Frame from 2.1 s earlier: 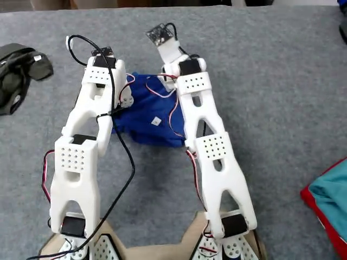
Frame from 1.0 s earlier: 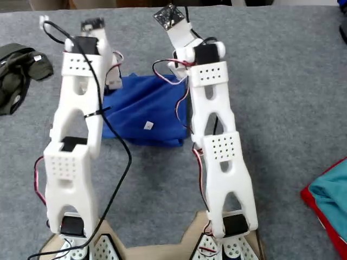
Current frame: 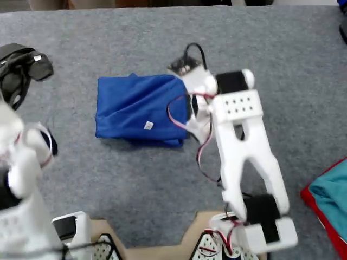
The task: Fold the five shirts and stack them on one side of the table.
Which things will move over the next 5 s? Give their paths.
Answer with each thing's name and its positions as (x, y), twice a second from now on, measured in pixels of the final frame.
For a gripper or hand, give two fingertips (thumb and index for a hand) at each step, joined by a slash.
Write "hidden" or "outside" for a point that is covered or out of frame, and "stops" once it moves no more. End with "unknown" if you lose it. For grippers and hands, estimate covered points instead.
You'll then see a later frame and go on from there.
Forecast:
blue shirt: (141, 109) (141, 109) (141, 109) (141, 108) (139, 98) (140, 93) (151, 88) (152, 86) (147, 87) (145, 89) (144, 90)
gray felt mat: (173, 133) (173, 133) (173, 133) (173, 131) (172, 121) (171, 116) stops
olive green shirt: (21, 75) (21, 75) (21, 75) (21, 73) (22, 62) (23, 56) stops
folded teal shirt: (333, 198) (333, 198) (333, 198) (332, 197) (328, 190) (327, 187) stops
folded red shirt: (329, 206) (329, 206) (329, 206) (328, 204) (324, 199) stops
left gripper: (48, 152)/(55, 149) (57, 174)/(62, 173) (57, 174)/(62, 173) (57, 174)/(62, 173) (57, 174)/(62, 173) (57, 174)/(62, 173) (57, 174)/(62, 173) (57, 174)/(62, 173) (54, 167)/(59, 166) (50, 164)/(54, 163) (46, 165)/(49, 164)
right gripper: (194, 139)/(215, 132) (176, 136)/(192, 143) (156, 138)/(171, 148) (159, 134)/(173, 144) (164, 124)/(172, 130) (170, 114)/(175, 117) (193, 99)/(197, 102) (193, 94)/(196, 97) (178, 96)/(181, 99) (171, 99)/(175, 102) (168, 104)/(172, 106)

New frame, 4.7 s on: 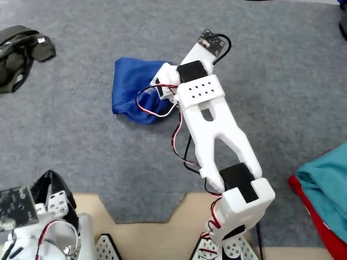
blue shirt: (144, 89) (144, 91) (144, 94) (147, 100) (151, 105) (156, 109) (162, 124) (164, 134) (164, 136) (163, 135) (163, 133)
left gripper: (49, 171)/(52, 171) (44, 161)/(48, 160) (15, 151)/(19, 151) (27, 155)/(31, 155) (33, 155)/(37, 154) (37, 150)/(40, 149) (38, 147)/(42, 147) (42, 153)/(45, 153) (50, 162)/(54, 162) (69, 165)/(74, 164) (75, 170)/(79, 170)
right gripper: (168, 101)/(172, 104) (169, 105)/(172, 107) (168, 114)/(172, 115) (173, 125)/(178, 125) (185, 131)/(189, 130) (200, 130)/(204, 127) (206, 153)/(210, 150) (201, 175)/(204, 172) (192, 181)/(195, 178) (177, 175)/(180, 172) (179, 169)/(183, 166)

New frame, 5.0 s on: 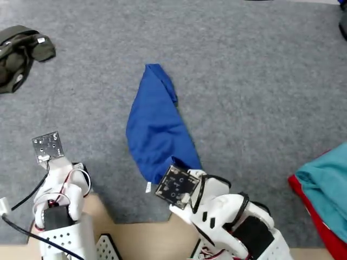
blue shirt: (163, 133) (162, 132) (160, 144) (158, 147) (158, 148) (158, 148) (159, 151) (161, 157) stops
gray felt mat: (171, 116) (171, 116) (170, 129) (169, 133) (168, 135) (168, 135) (169, 138) (172, 145) stops
olive green shirt: (23, 56) (23, 56) (17, 75) (15, 82) (15, 84) (15, 84) (15, 86) (17, 88) stops
folded teal shirt: (327, 187) (327, 187) (330, 191) (331, 192) (331, 192) (331, 192) (332, 199) (334, 213) stops
folded red shirt: (323, 197) (323, 197) (326, 200) (327, 201) (327, 201) (327, 201) (328, 206) (329, 217) stops
left gripper: (75, 170)/(79, 170) (75, 170)/(79, 170) (75, 170)/(79, 170) (75, 170)/(79, 170) (75, 170)/(79, 170) (85, 169)/(90, 169) (93, 168)/(97, 169) stops
right gripper: (179, 169)/(183, 166) (181, 165)/(184, 162) (187, 162)/(190, 159) stops
hand on the left: outside (25, 237)/(14, 213) (18, 253)/(1, 247) outside outside outside outside outside outside outside outside
hand on the right: outside outside outside outside outside (290, 247)/(299, 237) (290, 248)/(303, 237) outside (319, 248)/(336, 246) outside outside

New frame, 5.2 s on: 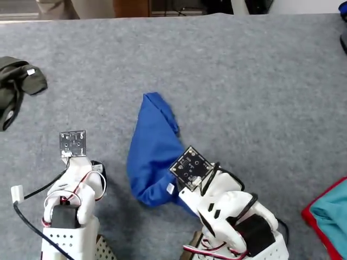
blue shirt: (162, 158) (162, 158) (162, 151) (162, 151) (162, 151) (163, 151) (163, 151) (163, 151) (166, 155) (169, 162) (170, 162)
olive green shirt: (17, 88) (17, 88) (21, 81) stops
left gripper: (93, 168)/(97, 169) (93, 168)/(97, 169) (93, 168)/(97, 169) (93, 168)/(98, 169) (93, 168)/(98, 169) (93, 168)/(98, 169) (93, 168)/(98, 169) (96, 168)/(100, 169) (91, 161)/(96, 161) (86, 143)/(92, 144) (105, 128)/(113, 130)
right gripper: (188, 161)/(191, 158) (188, 161)/(191, 158) (188, 161)/(191, 158) (188, 161)/(191, 158) (188, 159)/(192, 156) (188, 157)/(192, 154) (190, 154)/(194, 151) (192, 152)/(196, 148) (197, 152)/(213, 142) (213, 148)/(246, 132) (231, 138)/(263, 129)
hand on the left: outside (34, 259)/(22, 240) (39, 227)/(1, 222) (46, 208)/(26, 208) outside outside outside outside outside outside outside

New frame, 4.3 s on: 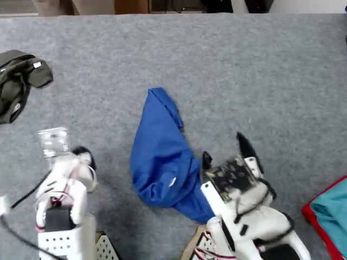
blue shirt: (169, 161) (170, 162) (170, 163) (170, 164) (170, 162) (167, 155) (158, 122) (149, 89) (160, 120) (171, 151) (172, 167)
left gripper: (79, 149)/(83, 149) (97, 134)/(104, 136) (116, 120)/(125, 123) (134, 105)/(146, 109) (144, 105)/(151, 108) (148, 97)/(153, 99) (136, 57)/(141, 58) (124, 16)/(129, 17) (160, 59)/(168, 59) (196, 102)/(207, 101) (182, 116)/(196, 114)
right gripper: (205, 152)/(239, 133) (224, 142)/(256, 130) (242, 132)/(273, 128) (260, 121)/(291, 126) (257, 121)/(285, 126) (254, 120)/(281, 126) (253, 121)/(280, 127) (253, 122)/(280, 128) (266, 128)/(291, 136) (279, 134)/(302, 144) (298, 147)/(319, 159)

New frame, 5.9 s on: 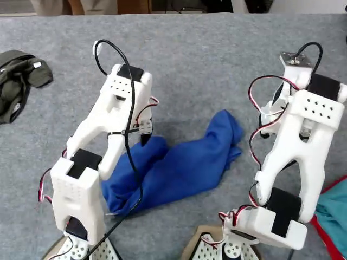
blue shirt: (172, 167) (173, 166) (166, 156) (134, 120) (115, 113) (96, 105) (107, 106) (143, 121) (145, 132) stops
left gripper: (123, 141)/(143, 145) (142, 142)/(160, 145) (139, 124)/(144, 126) (98, 64)/(103, 64) (83, 50)/(89, 50) (68, 35)/(75, 35) (96, 40)/(103, 41) (150, 73)/(158, 73) (110, 92)/(123, 89) (85, 105)/(105, 99) (94, 107)/(102, 104)
right gripper: (264, 135)/(288, 143) (264, 136)/(288, 144) (264, 136)/(288, 144) (262, 136)/(287, 144) (254, 139)/(279, 144) (245, 141)/(271, 145) (243, 145)/(268, 147) (246, 147)/(272, 150) (235, 145)/(261, 146) (226, 128)/(252, 126) (224, 128)/(250, 125)

